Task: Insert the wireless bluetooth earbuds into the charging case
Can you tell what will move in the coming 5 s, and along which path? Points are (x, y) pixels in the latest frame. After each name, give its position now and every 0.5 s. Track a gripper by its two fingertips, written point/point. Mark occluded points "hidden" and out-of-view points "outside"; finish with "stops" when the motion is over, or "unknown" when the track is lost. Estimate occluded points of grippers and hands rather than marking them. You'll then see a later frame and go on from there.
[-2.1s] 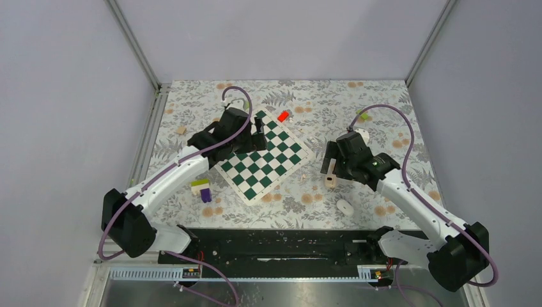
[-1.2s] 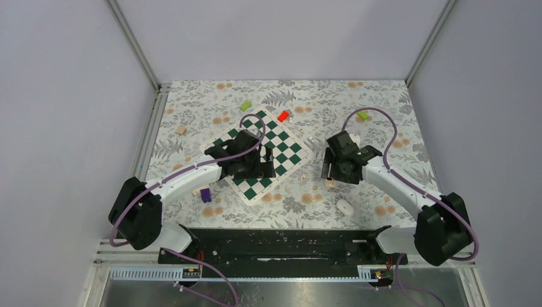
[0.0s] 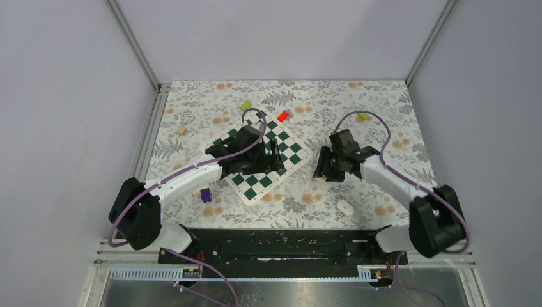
pink charging case: (323, 178) hidden hidden hidden hidden (301, 174) (300, 168) (301, 165) (302, 166) (299, 161) (297, 147)
robot's left gripper: (262, 171)/(284, 168) (286, 170)/(301, 164) (299, 175)/(309, 169) (302, 177)/(311, 172) (306, 179)/(309, 178) (296, 164)/(298, 163) (298, 163)/(300, 162) (298, 161)/(300, 161) (299, 161)/(300, 161) (295, 161)/(296, 160) (293, 142)/(293, 143)
robot's right gripper: (315, 176)/(325, 179) (301, 180)/(310, 180) (302, 180)/(312, 180) (303, 182)/(312, 182) (301, 183)/(317, 182) (312, 162)/(330, 163) (306, 160)/(321, 164) (308, 161)/(323, 164) (312, 164)/(329, 168) (319, 148)/(327, 154) (321, 134)/(319, 138)

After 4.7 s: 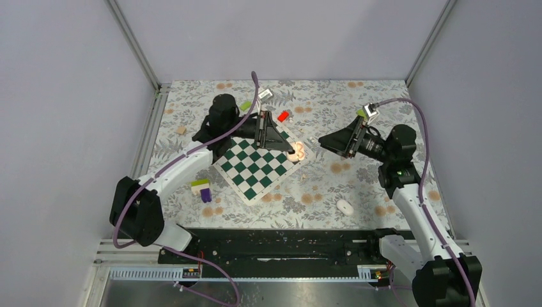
pink charging case: (296, 152) (298, 143) (297, 142) (293, 144) (293, 145) (292, 145) (292, 145) (292, 145) (292, 147) (300, 145) (318, 157)
robot's left gripper: (293, 149)/(293, 149) (294, 139)/(293, 139) (293, 139)/(291, 139) (290, 140)/(287, 140) (289, 140)/(287, 141) (289, 141)/(287, 141) (289, 140)/(287, 141) (289, 141)/(287, 141) (293, 140)/(282, 142) (271, 120)/(263, 117) (271, 123)/(290, 118)
robot's right gripper: (319, 139)/(321, 143) (323, 133)/(317, 138) (323, 137)/(312, 140) (314, 141)/(303, 143) (308, 143)/(298, 144) (302, 143)/(294, 144) (301, 143)/(295, 143) (299, 143)/(297, 143) (299, 143)/(297, 143) (310, 139)/(309, 140) (322, 156)/(323, 158)

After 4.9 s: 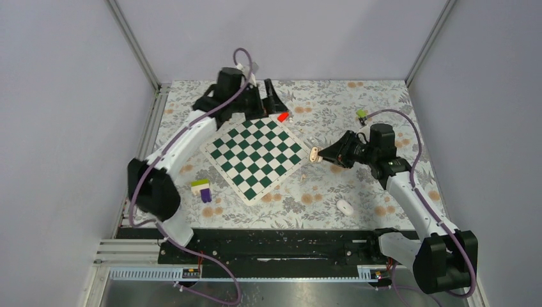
pink charging case: (316, 155) (335, 169) (340, 179) (339, 180) (338, 180) (338, 180) (337, 180) (333, 178) (325, 179) (319, 180) (317, 180)
pink earbud: (303, 178) (303, 178) (303, 178) hidden hidden hidden hidden hidden hidden (319, 158) (314, 155)
robot's left gripper: (269, 115)/(288, 110) (283, 159)/(298, 162) (292, 171)/(306, 175) (297, 173)/(307, 175) (299, 176)/(306, 178) (299, 176)/(305, 177) (301, 174)/(304, 175) (298, 134)/(302, 135) (309, 149)/(313, 151) (314, 148)/(317, 150) (309, 150)/(310, 153)
robot's right gripper: (319, 153)/(321, 155) (340, 169)/(343, 170) (343, 177)/(346, 179) (342, 177)/(345, 178) (341, 178)/(343, 180) (341, 178)/(343, 179) (340, 178)/(343, 179) (336, 176)/(339, 178) (324, 178)/(327, 179) stops

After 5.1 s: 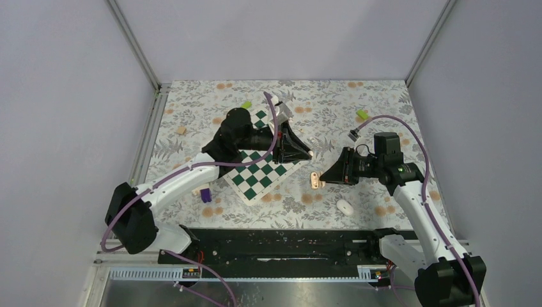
pink charging case: (317, 181) (313, 176) (314, 173) (314, 170) (313, 169) (313, 167) (313, 164) (313, 163) (317, 155) (321, 148) (319, 137)
pink earbud: (311, 153) (315, 155) (313, 158) (314, 158) (313, 158) (315, 146) (320, 132) (324, 118) (316, 126) (316, 123) (313, 117)
robot's left gripper: (312, 153)/(312, 156) (317, 153)/(316, 157) (314, 156)/(313, 159) (316, 156)/(314, 159) (314, 156)/(312, 159) (317, 144)/(315, 148) (322, 131)/(320, 135) (327, 115)/(326, 119) (316, 125)/(315, 130) (317, 119)/(317, 124) (314, 114)/(314, 118)
robot's right gripper: (321, 178)/(322, 179) (317, 173)/(318, 174) (318, 168)/(319, 168) (318, 166)/(319, 168) (318, 163)/(318, 165) (318, 164)/(319, 166) (318, 161)/(319, 163) (318, 160)/(318, 162) (320, 154)/(322, 156) (325, 145)/(328, 147) (322, 132)/(324, 134)

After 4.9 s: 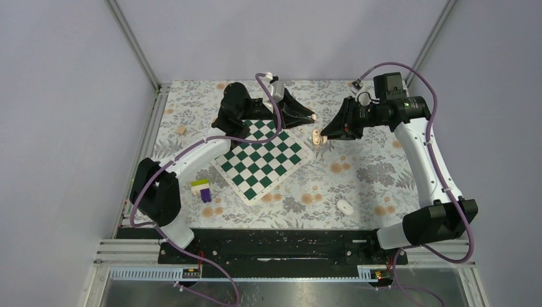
pink charging case: (319, 137) (316, 134) (314, 131) (314, 130) (314, 130) (314, 130) (314, 130) (312, 127) (310, 126) stops
robot's right gripper: (322, 134)/(324, 136) (320, 128)/(322, 130) (317, 127)/(320, 128) (317, 126)/(319, 128) (317, 126)/(319, 128) (317, 126)/(319, 128) (317, 125)/(319, 127) (316, 124)/(318, 126) (314, 121)/(315, 123) stops

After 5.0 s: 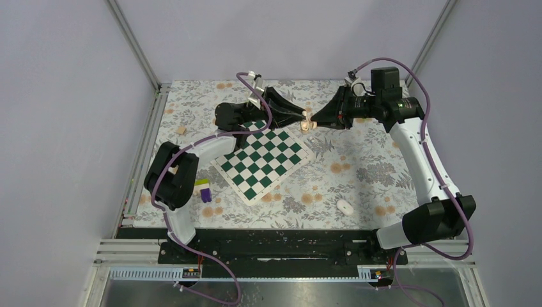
pink charging case: (308, 126) (306, 124) (305, 122) (306, 121) (306, 119) (306, 114) (314, 127) (326, 147) (329, 153) stops
pink earbud: (306, 114) (304, 113) (303, 113) (303, 112) (302, 112) (304, 111) (312, 125) (324, 145) (327, 152) stops
robot's left gripper: (306, 113)/(306, 116) (305, 112)/(305, 115) (304, 111)/(303, 114) (302, 110)/(302, 114) (302, 110)/(302, 113) (303, 106)/(302, 122) (299, 106)/(300, 126) (295, 93)/(312, 100) (293, 135)/(311, 134) (296, 126)/(309, 125) (296, 132)/(305, 131)
robot's right gripper: (312, 119)/(314, 122) (310, 117)/(312, 120) (310, 117)/(311, 119) (310, 115)/(311, 118) (310, 114)/(311, 117) (312, 112)/(313, 115) (317, 120)/(318, 122) (331, 147)/(333, 149) (334, 151)/(336, 153) stops

